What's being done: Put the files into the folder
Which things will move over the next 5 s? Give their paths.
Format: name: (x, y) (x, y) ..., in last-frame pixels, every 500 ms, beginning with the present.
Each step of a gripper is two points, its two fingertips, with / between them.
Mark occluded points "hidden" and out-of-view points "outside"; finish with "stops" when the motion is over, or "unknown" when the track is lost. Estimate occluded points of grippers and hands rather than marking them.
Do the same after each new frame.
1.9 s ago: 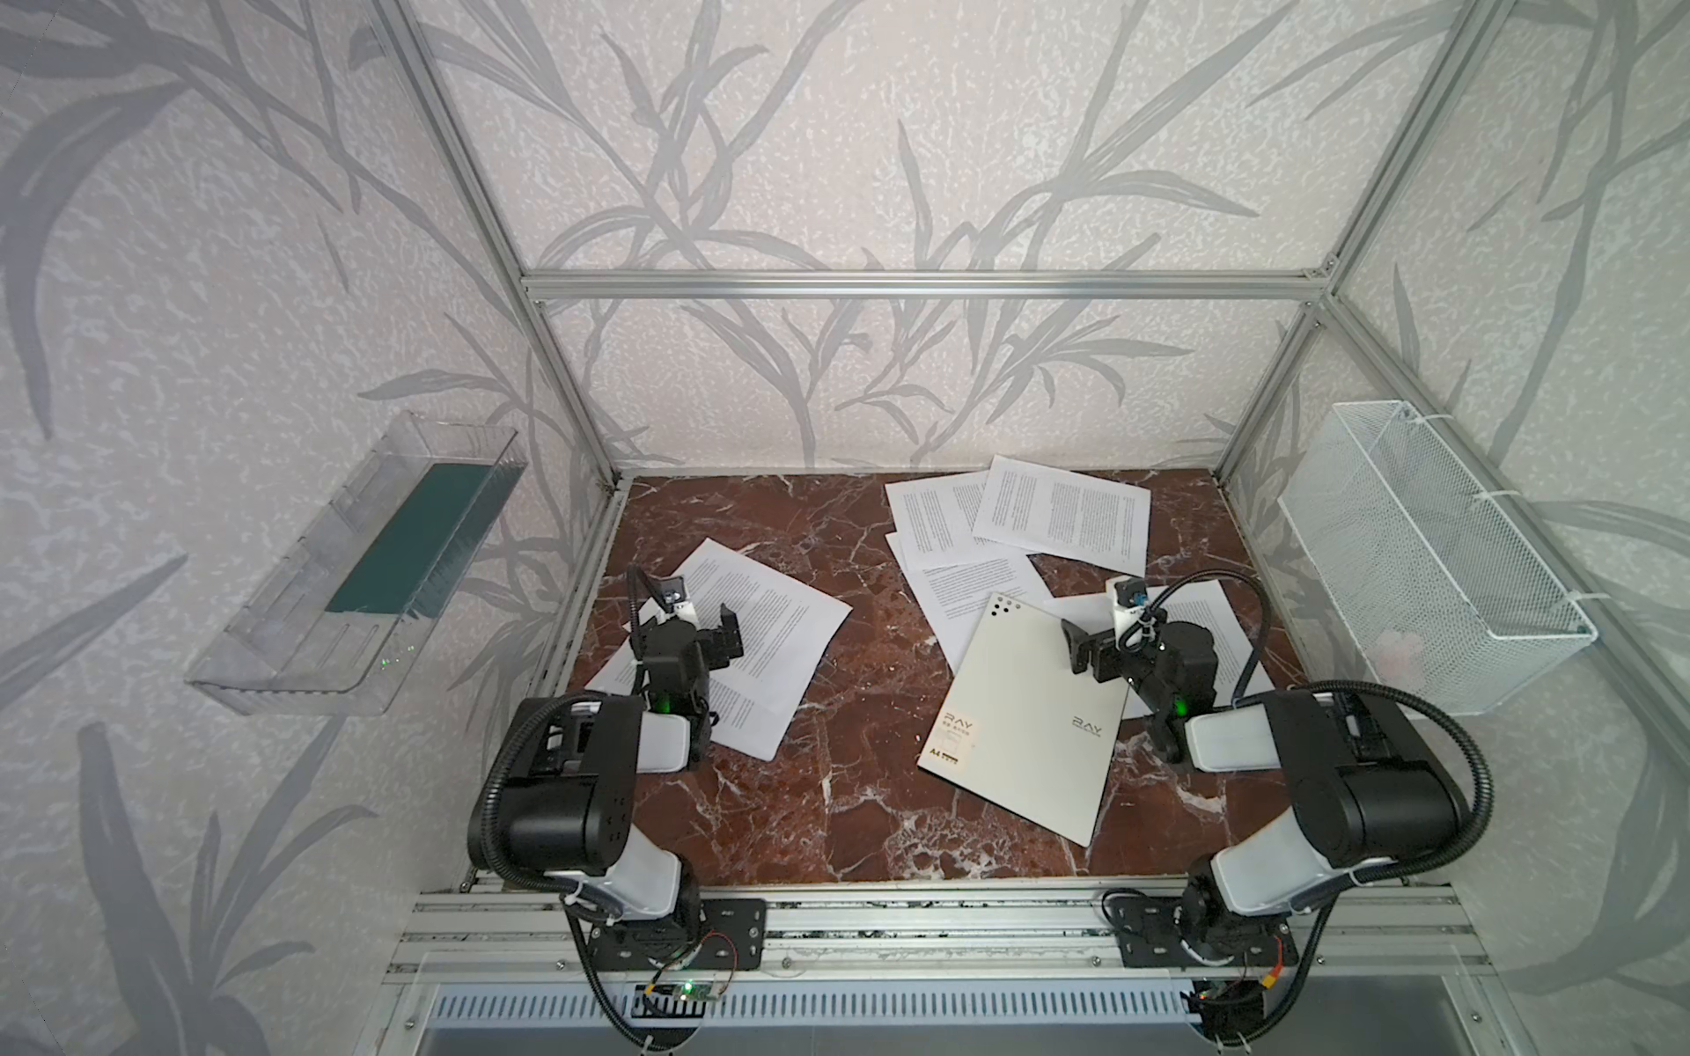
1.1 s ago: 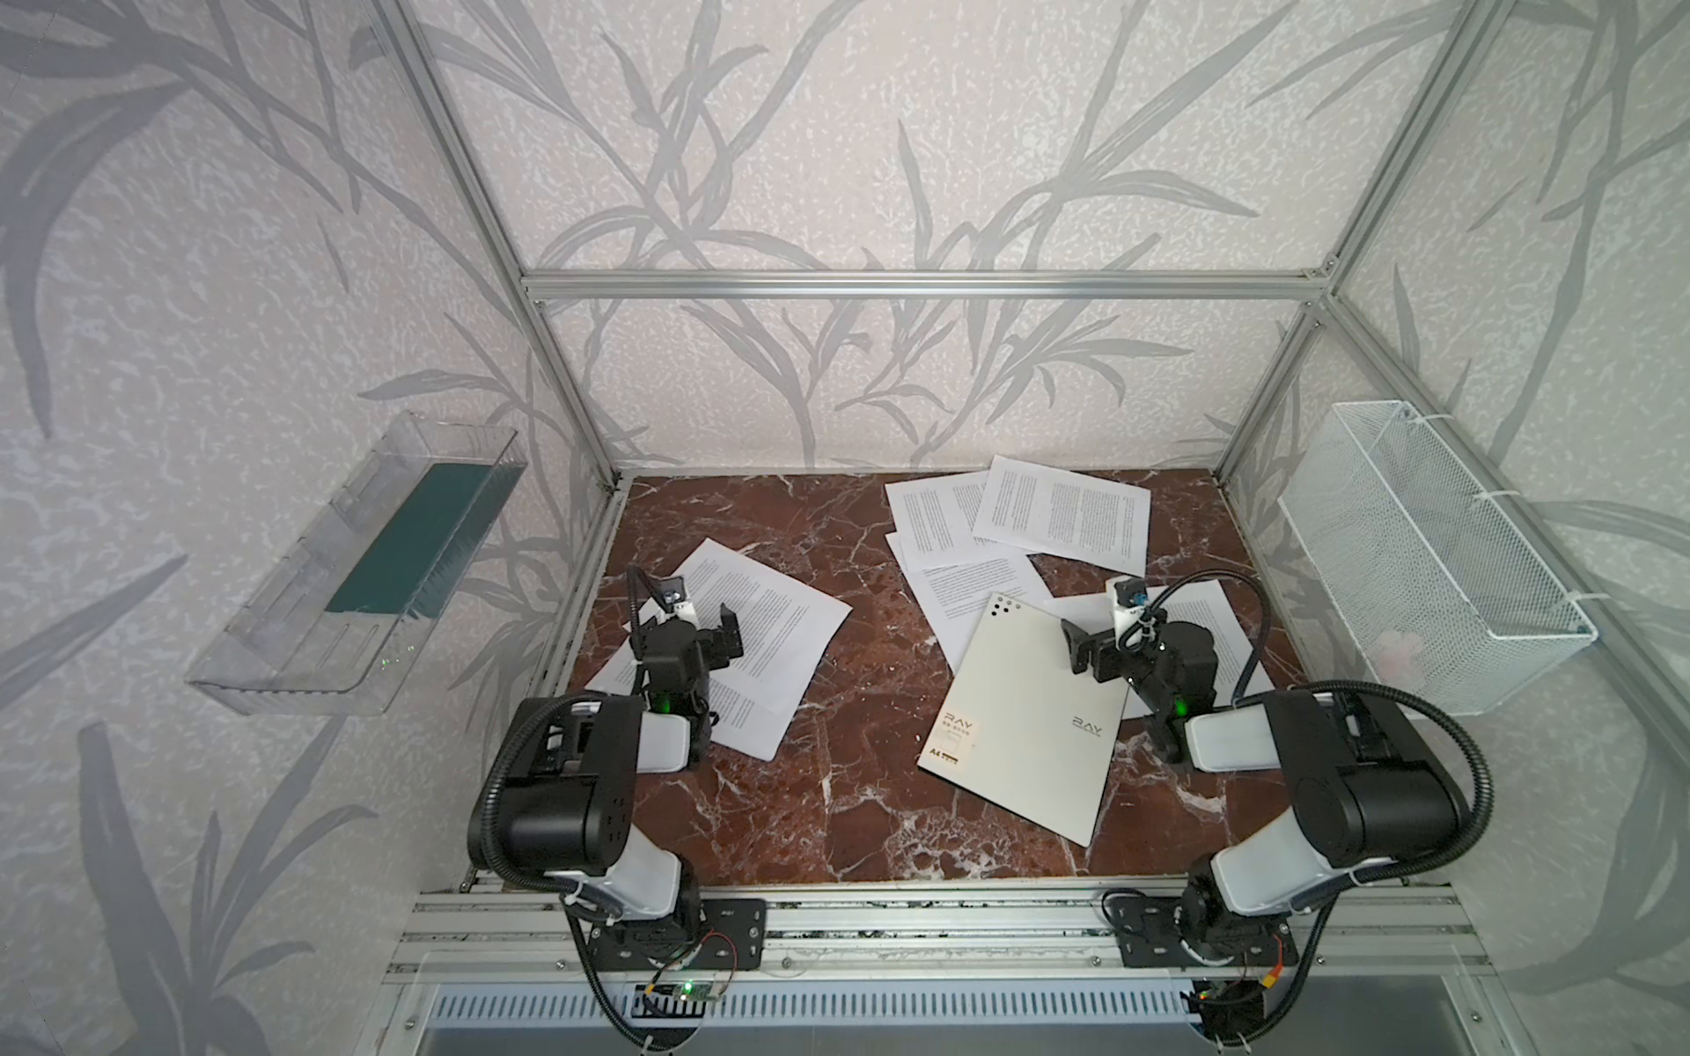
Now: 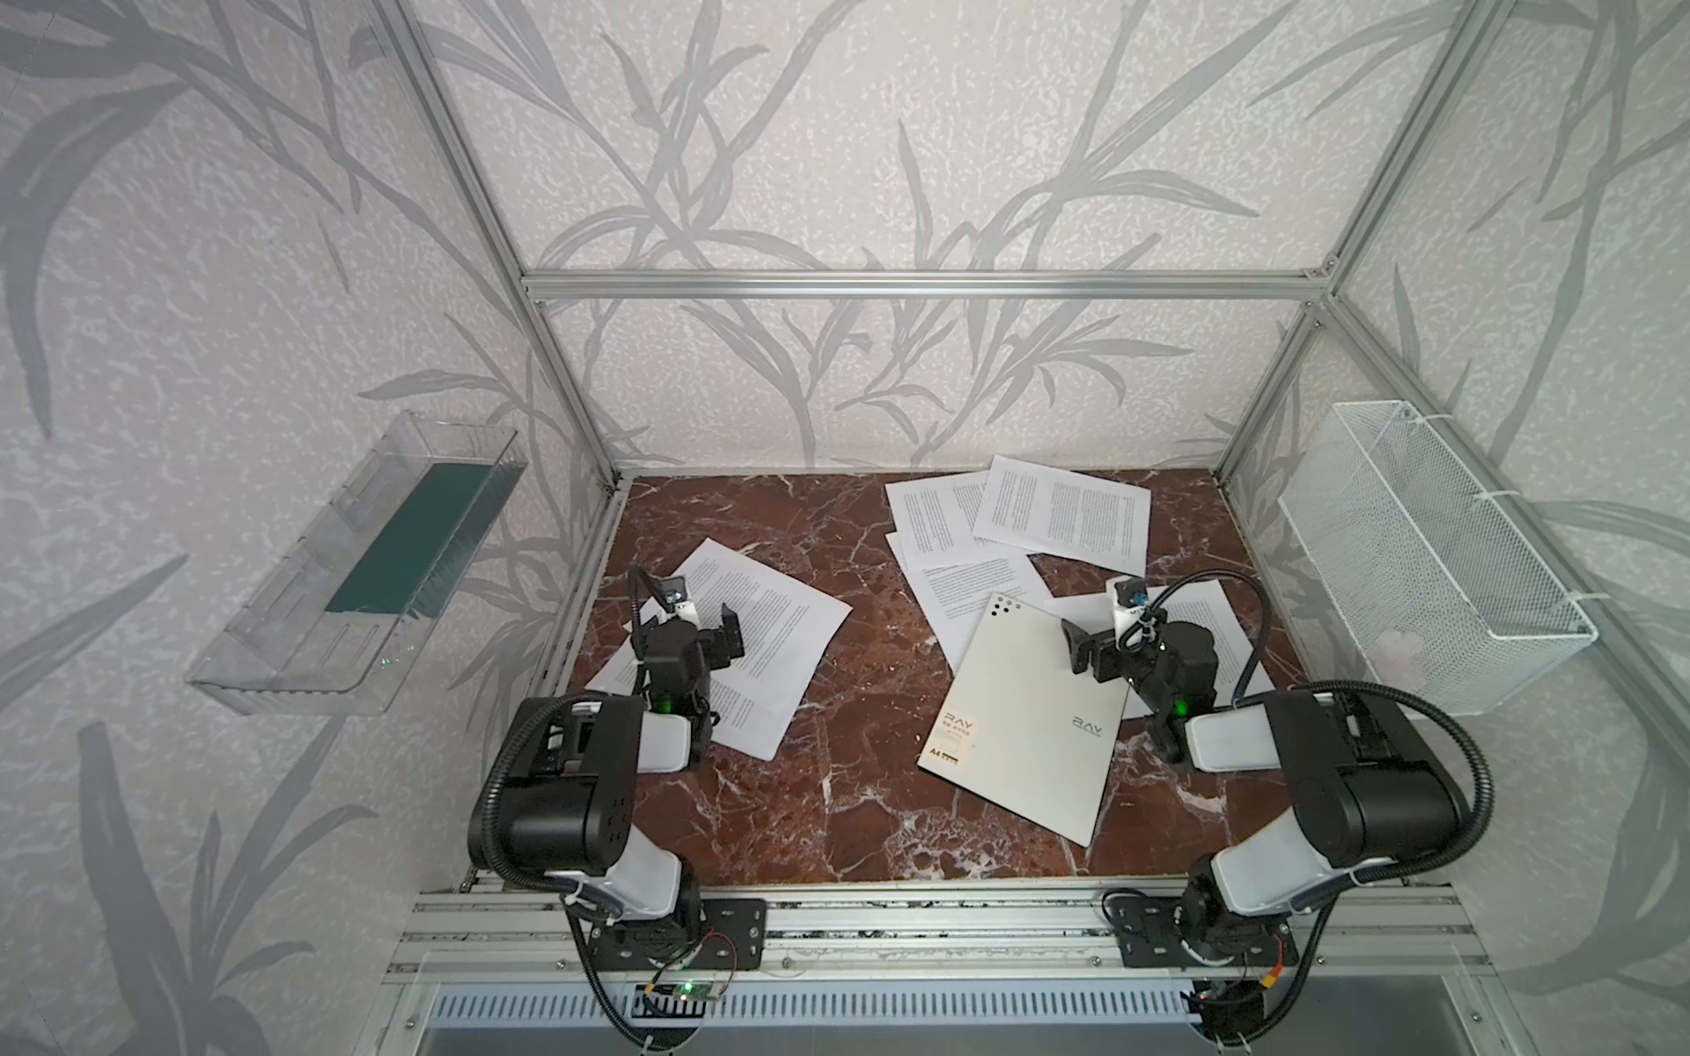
cream folder with black interior: (1027, 715) (1027, 715) (1027, 715) (1027, 715) (1027, 715) (1024, 714) (1008, 706) (997, 700) stops
robot's left gripper: (657, 618)/(722, 607) (657, 618)/(722, 607) (654, 616)/(721, 605) (684, 578)/(740, 550) (841, 651)/(892, 638) (884, 712)/(929, 696) (920, 708)/(955, 691) (893, 635)/(933, 612) (817, 661)/(857, 630) (850, 749)/(875, 716) (878, 759)/(900, 728)
robot's right gripper: (1065, 622)/(1122, 604) (1065, 622)/(1122, 604) (1073, 619)/(1133, 606) (1133, 553)/(1190, 580) (1101, 657)/(1149, 695) (1082, 710)/(1128, 751) (1047, 708)/(1093, 745) (1026, 694)/(1071, 730) stops

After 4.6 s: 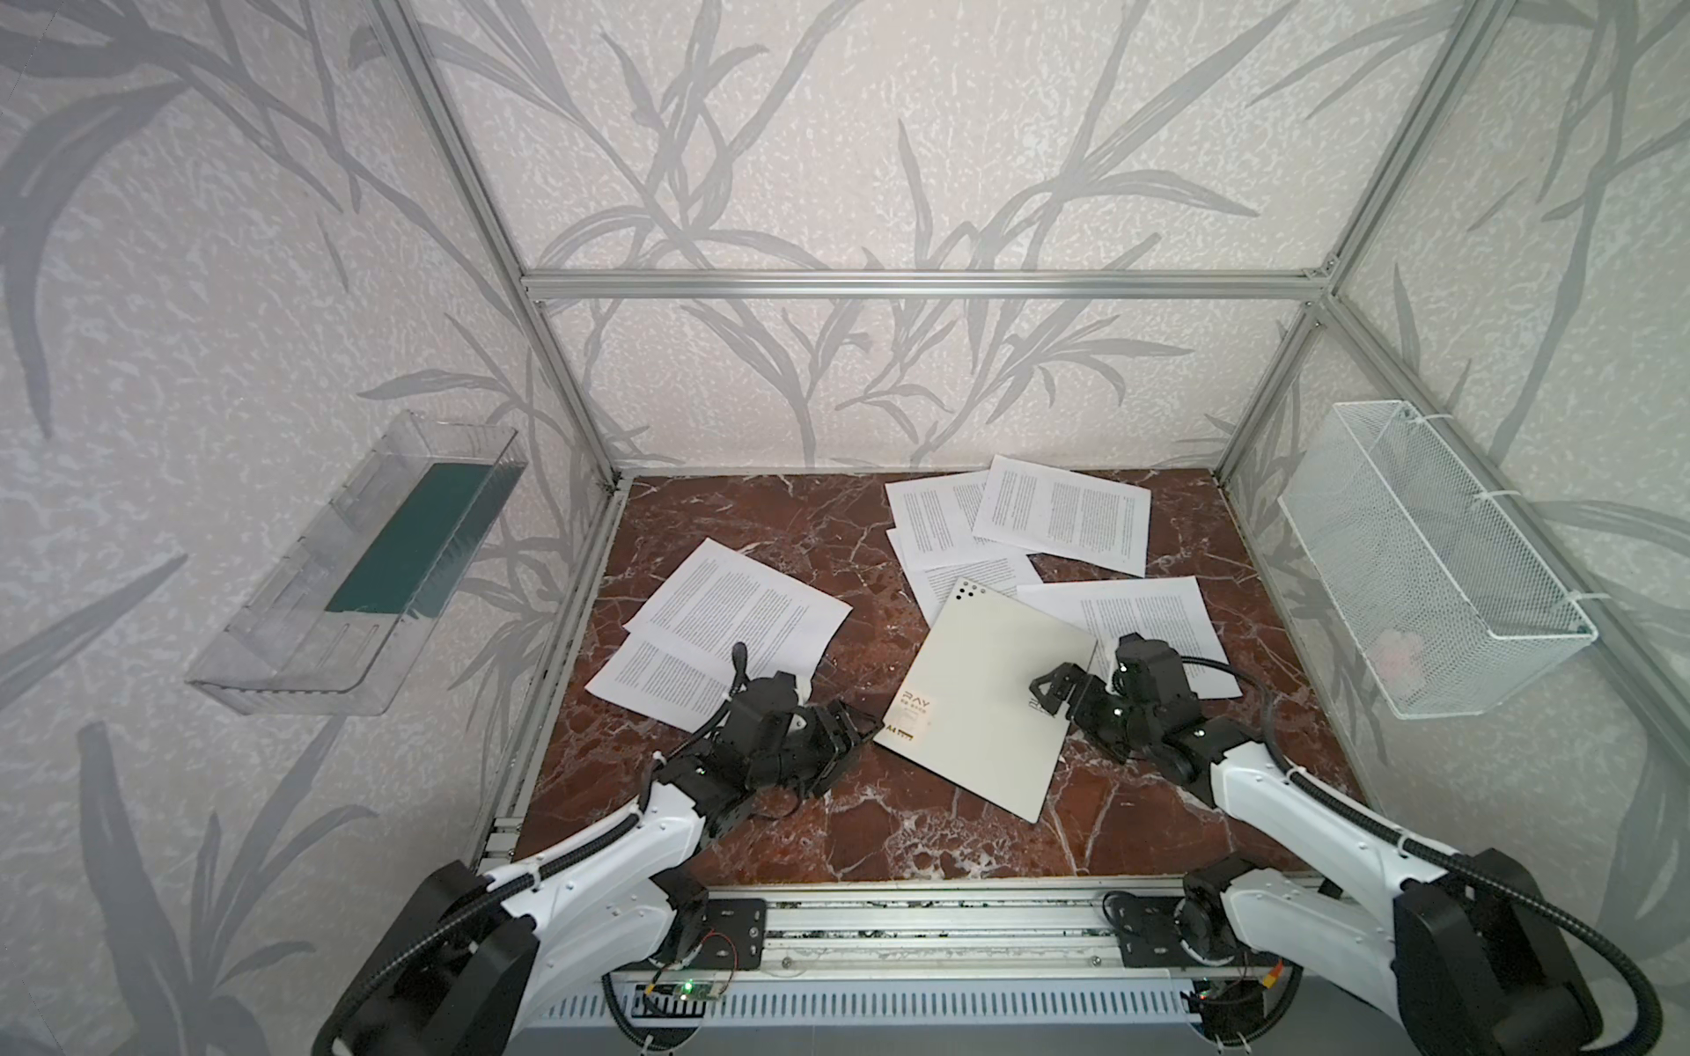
cream folder with black interior: (990, 697) (990, 697) (991, 697) (992, 697) (996, 694) (1004, 681) (1006, 678) (1006, 678) (1006, 671) (1017, 662) (1030, 673)
robot's left gripper: (857, 757)/(882, 724) (880, 755)/(901, 724) (885, 752)/(905, 724) (895, 747)/(910, 724) (909, 732)/(914, 723) (923, 701)/(923, 699) (925, 695)/(926, 694) (927, 694)/(927, 693) (925, 693)/(926, 692) (933, 709)/(940, 693) (896, 679)/(937, 667)
robot's right gripper: (1033, 686)/(1079, 721) (1031, 689)/(1076, 725) (1030, 690)/(1075, 726) (1030, 692)/(1074, 728) (1031, 696)/(1078, 730) (1050, 683)/(1101, 711) (1037, 689)/(1084, 721) (1034, 678)/(1075, 714) (1051, 665)/(1071, 689) (1070, 651)/(1071, 653) (1081, 655)/(1083, 656)

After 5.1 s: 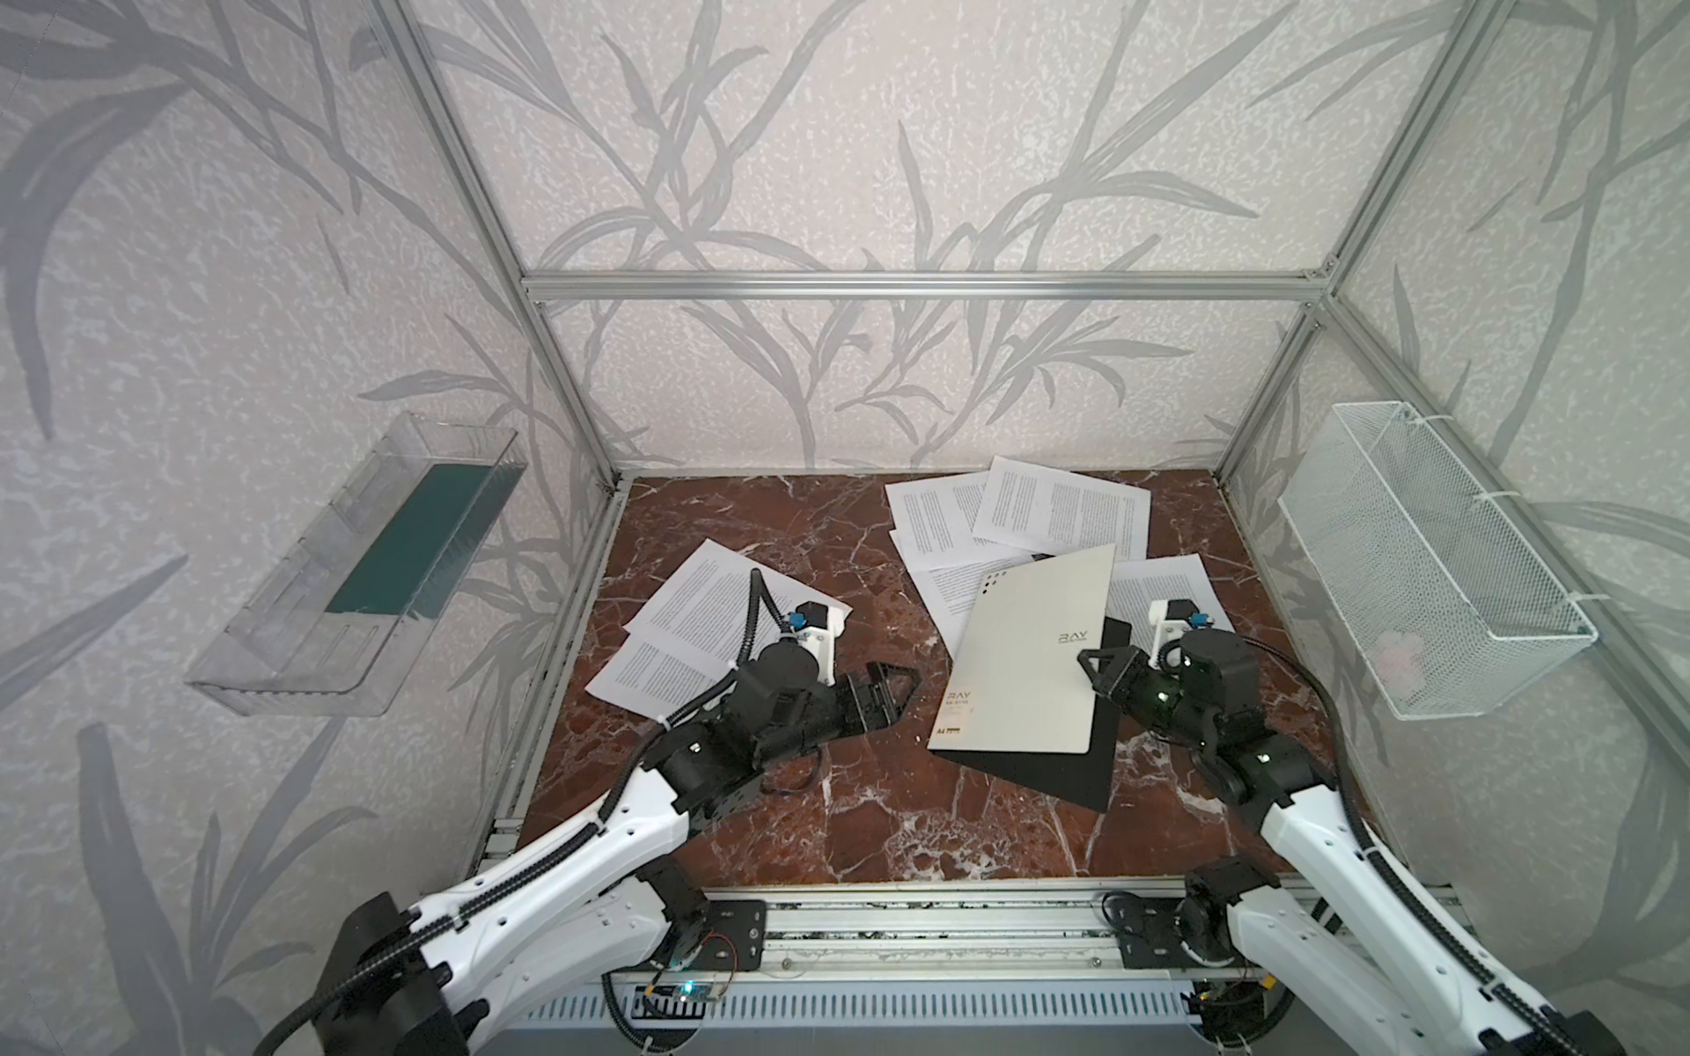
cream folder with black interior: (1032, 676) (1032, 678) (1024, 681) (1024, 681) (1029, 681) (1030, 684) (1027, 686) (1015, 694) (982, 710) (953, 721) (953, 721)
printed paper sheet: (742, 620) (742, 620) (742, 615) (770, 570) (785, 552) stops
printed paper sheet: (705, 678) (705, 678) (705, 671) (758, 614) (788, 595) stops
robot's left gripper: (869, 685)/(916, 672) (726, 692)/(773, 650) (708, 688)/(747, 642) (757, 615)/(790, 578) (805, 598)/(843, 567) (794, 595)/(844, 573) (770, 632)/(826, 616) (770, 629)/(825, 611) (668, 589)/(736, 566) (744, 622)/(798, 602) (856, 716)/(902, 695)
robot's right gripper: (1081, 654)/(1082, 655) (1073, 654)/(1075, 655) (1065, 661)/(1066, 662) (1062, 660)/(1064, 661) (1063, 658)/(1065, 659) (1053, 649)/(1056, 649) (1028, 656)/(1047, 656) (966, 655)/(1004, 651) (765, 719)/(822, 689) (864, 652)/(914, 641) (985, 712)/(1013, 713)

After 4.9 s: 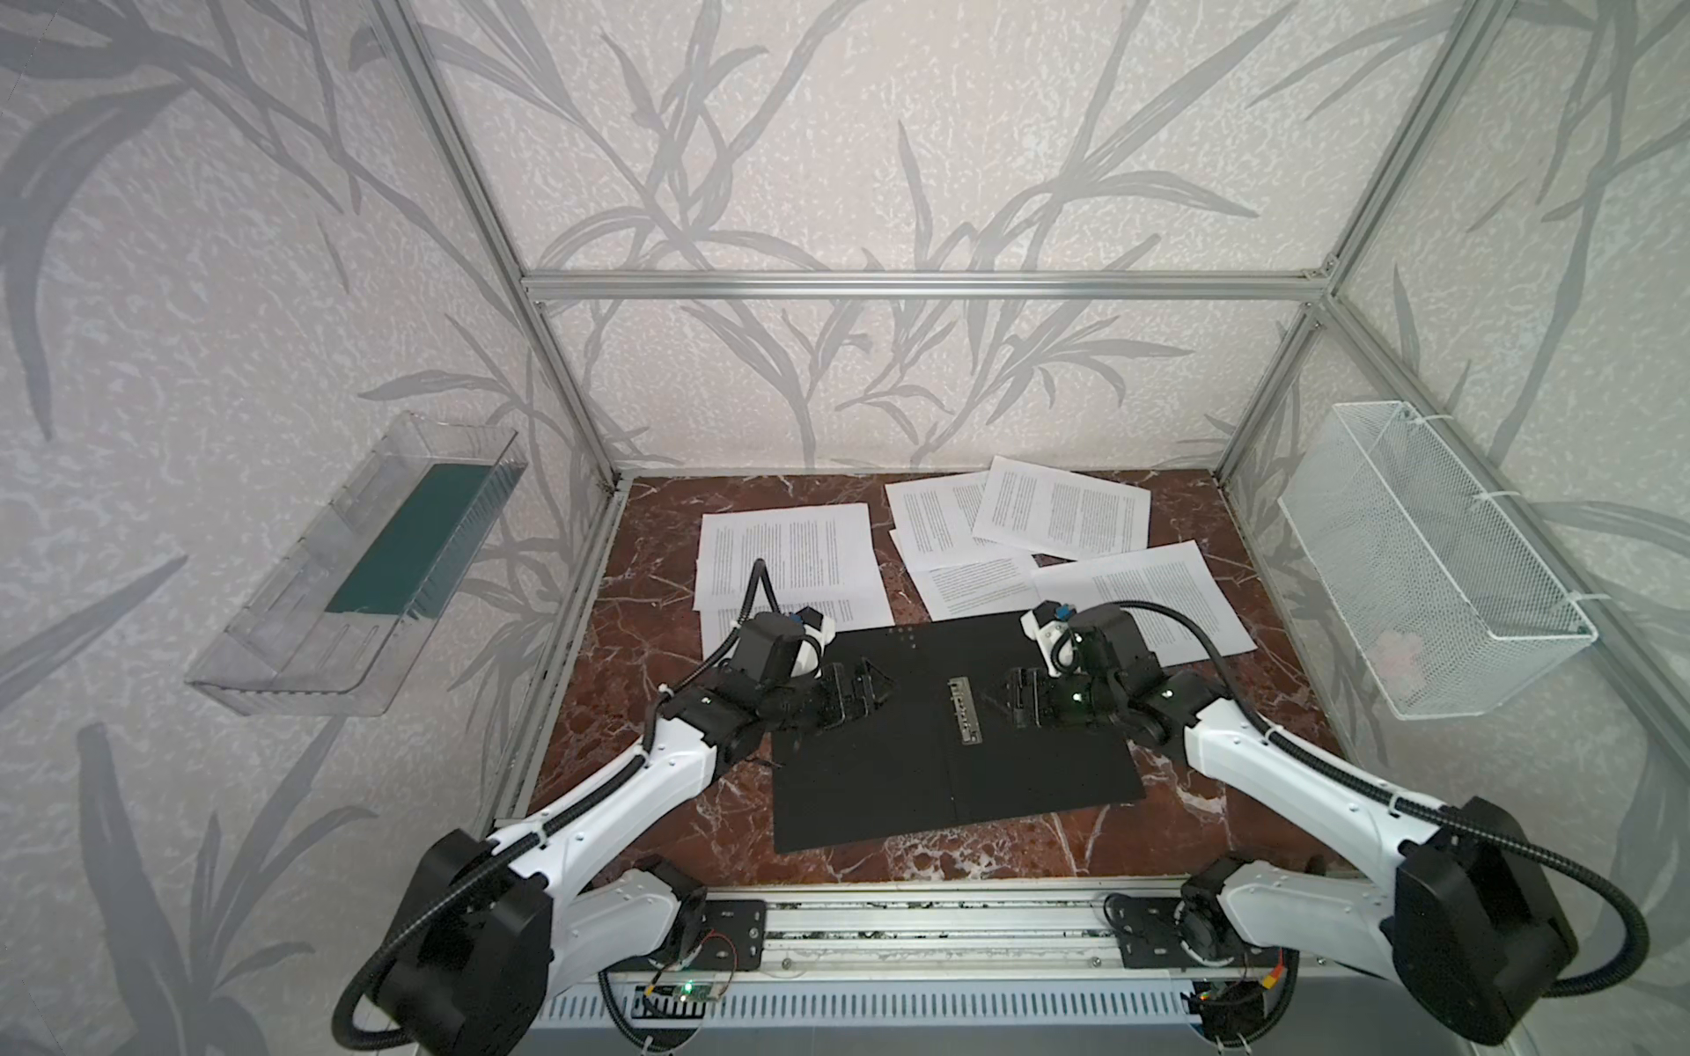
robot's left gripper: (850, 707)/(896, 687) (852, 747)/(896, 725) (840, 744)/(887, 727) (844, 737)/(889, 722) (840, 739)/(885, 724) (837, 739)/(883, 725) (837, 739)/(882, 725) (834, 739)/(880, 723) (829, 733)/(875, 715) (823, 728)/(871, 708) (822, 723)/(870, 703)
robot's right gripper: (982, 698)/(1016, 699) (974, 736)/(990, 736) (966, 745)/(978, 744) (967, 739)/(977, 739) (973, 732)/(982, 733) (972, 726)/(977, 727) (970, 725)/(975, 726) (971, 724)/(973, 724) (970, 714)/(972, 714) (968, 696)/(974, 696) (987, 703)/(998, 701)

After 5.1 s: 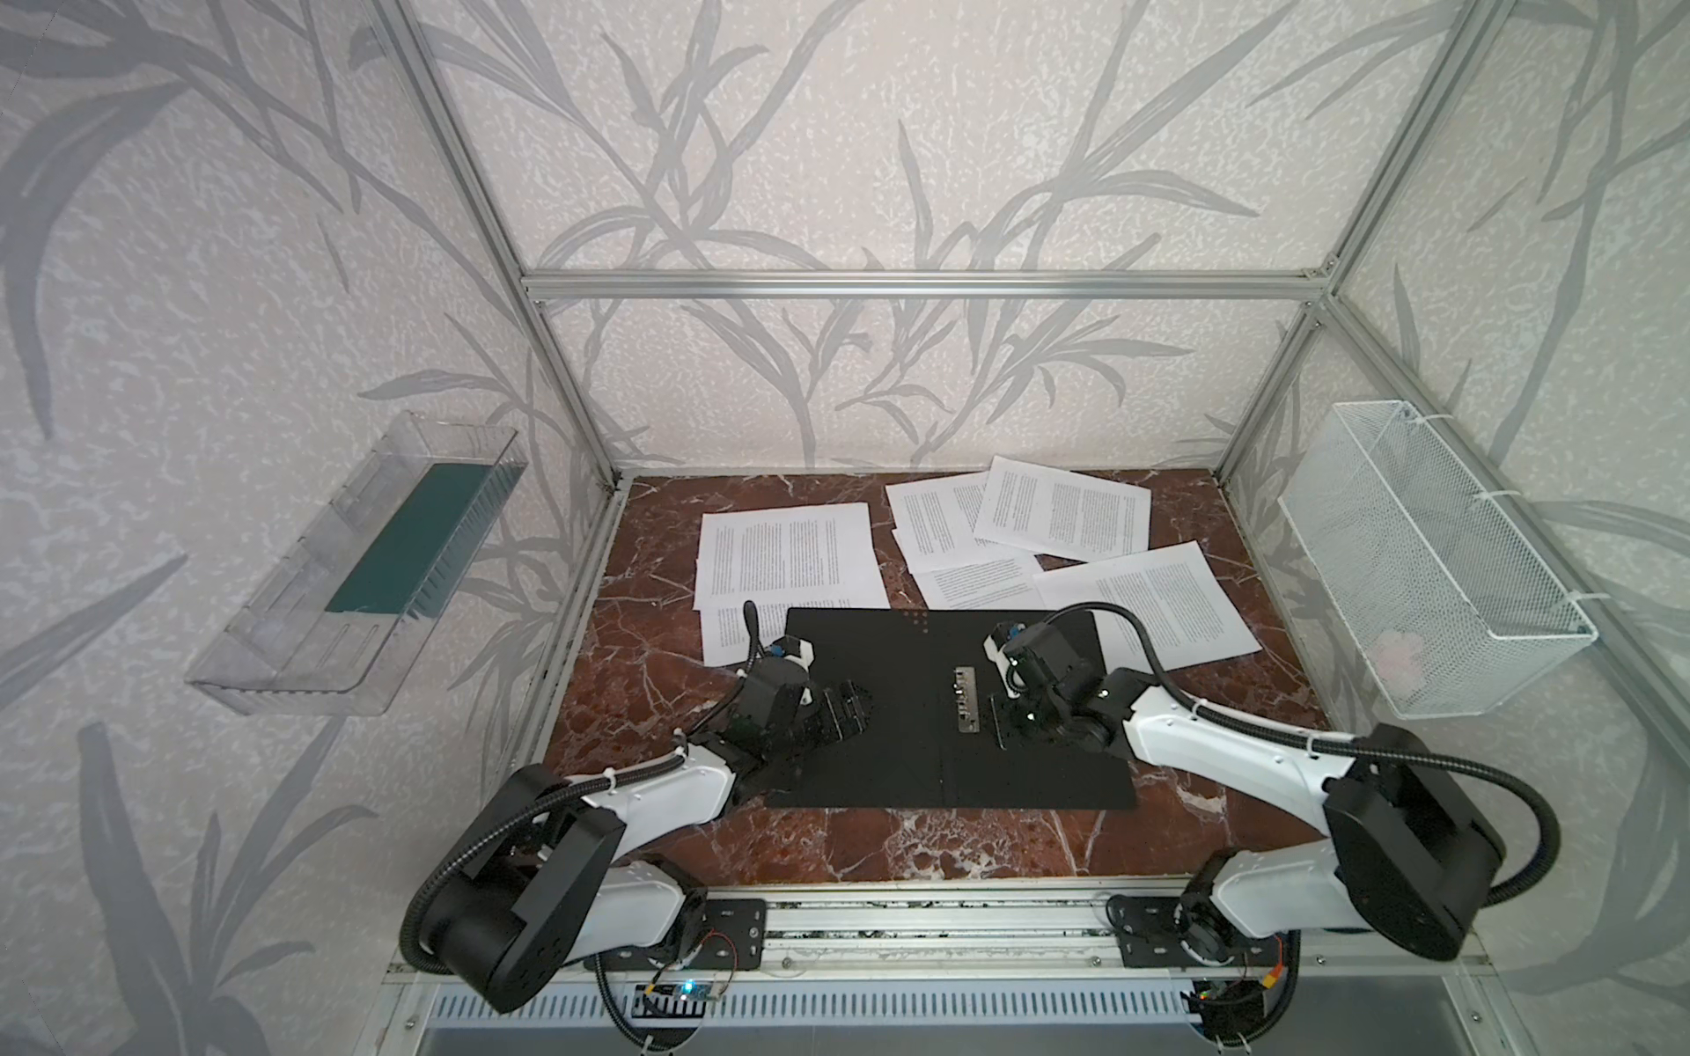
robot's left gripper: (822, 722)/(870, 703) (822, 722)/(870, 703) (814, 729)/(865, 707) (739, 686)/(787, 646) (695, 637)/(731, 589) (680, 594)/(715, 556) (694, 595)/(722, 559) (712, 587)/(730, 553) (738, 575)/(750, 545) (720, 610)/(738, 574) (725, 605)/(739, 569)
robot's right gripper: (982, 721)/(991, 720) (948, 671)/(954, 671) (935, 618)/(958, 617) (967, 662)/(1019, 657) (963, 694)/(1015, 679) (953, 686)/(1001, 667) (943, 686)/(987, 666) stops

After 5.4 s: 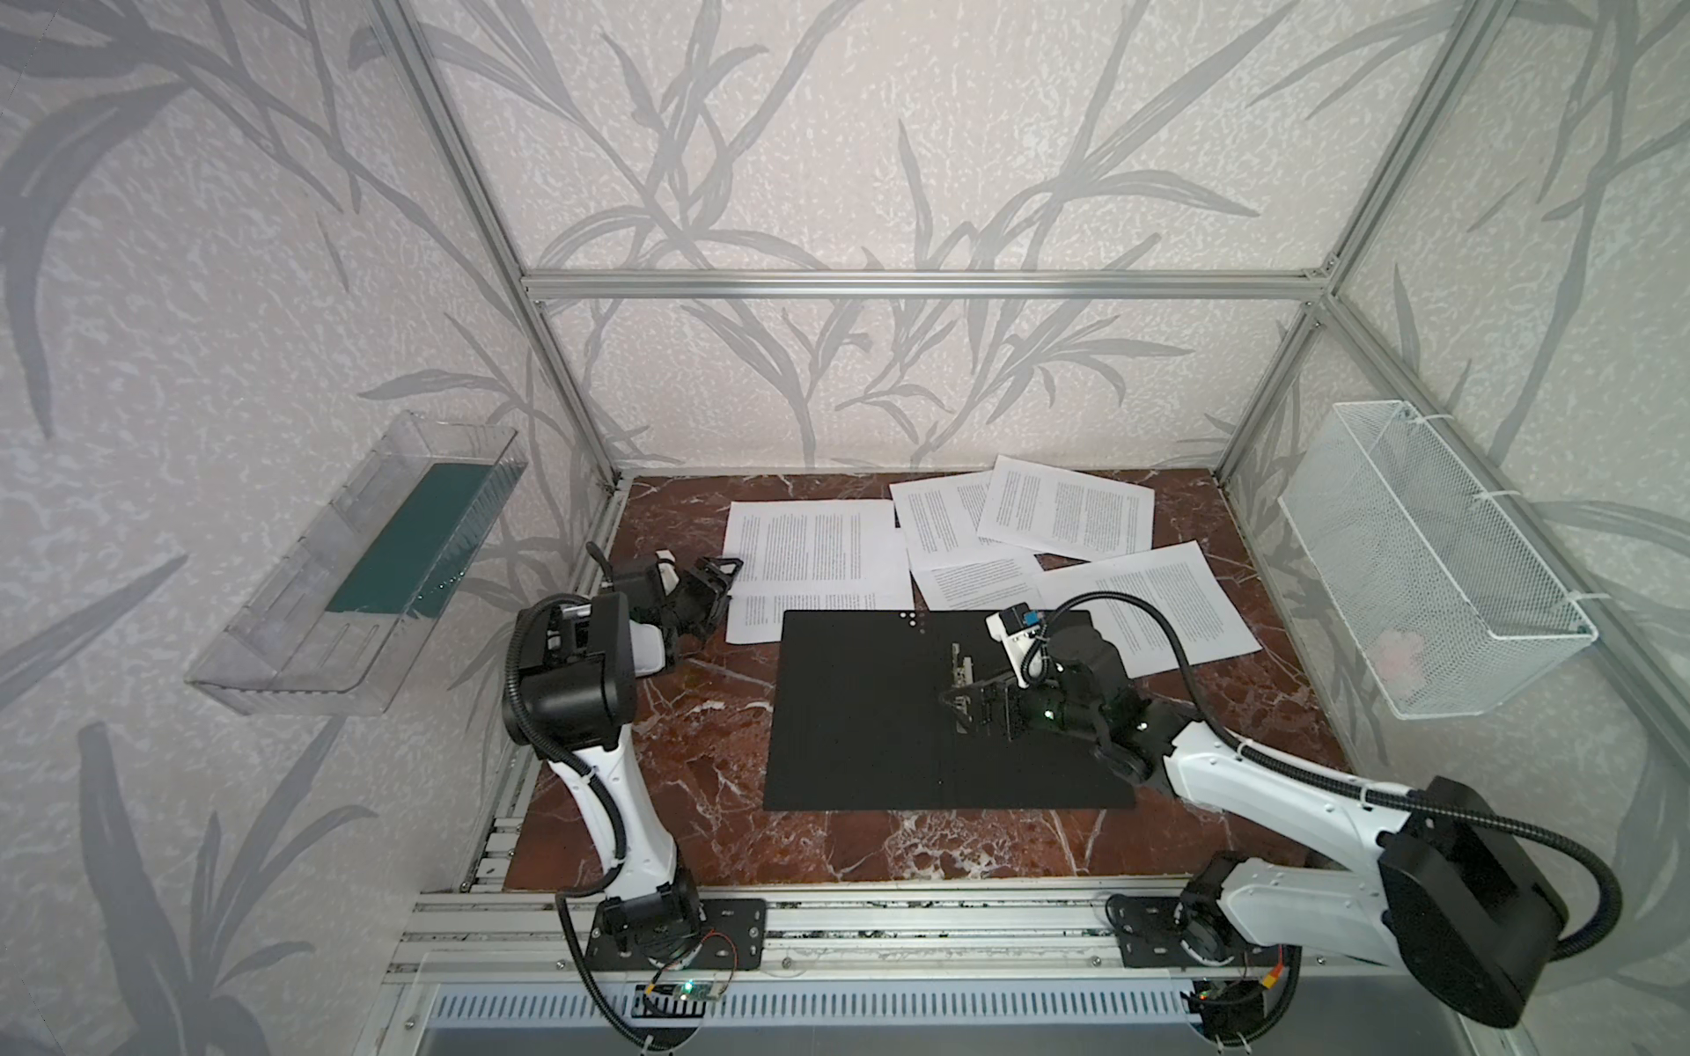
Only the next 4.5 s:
printed paper sheet: (811, 546) (810, 546) (808, 546) (797, 529) (878, 554) (977, 611) (994, 649) (979, 674) (964, 700) (959, 705)
robot's left gripper: (729, 592)/(741, 561) (737, 574)/(744, 545) (735, 566)/(738, 553) (734, 526)/(734, 525) (896, 456)/(897, 455) (996, 588)/(997, 588) (917, 601)/(919, 601) (892, 631)/(894, 631) (877, 639)/(879, 639) (874, 641)/(876, 642)
robot's right gripper: (940, 699)/(985, 680) (940, 700)/(985, 680) (940, 701)/(985, 680) (945, 697)/(992, 677) (1005, 652)/(1059, 648) (1072, 642)/(1132, 655) (1069, 652)/(1127, 658) (1025, 674)/(1076, 680) (1008, 690)/(1060, 696) (978, 667)/(1017, 670)

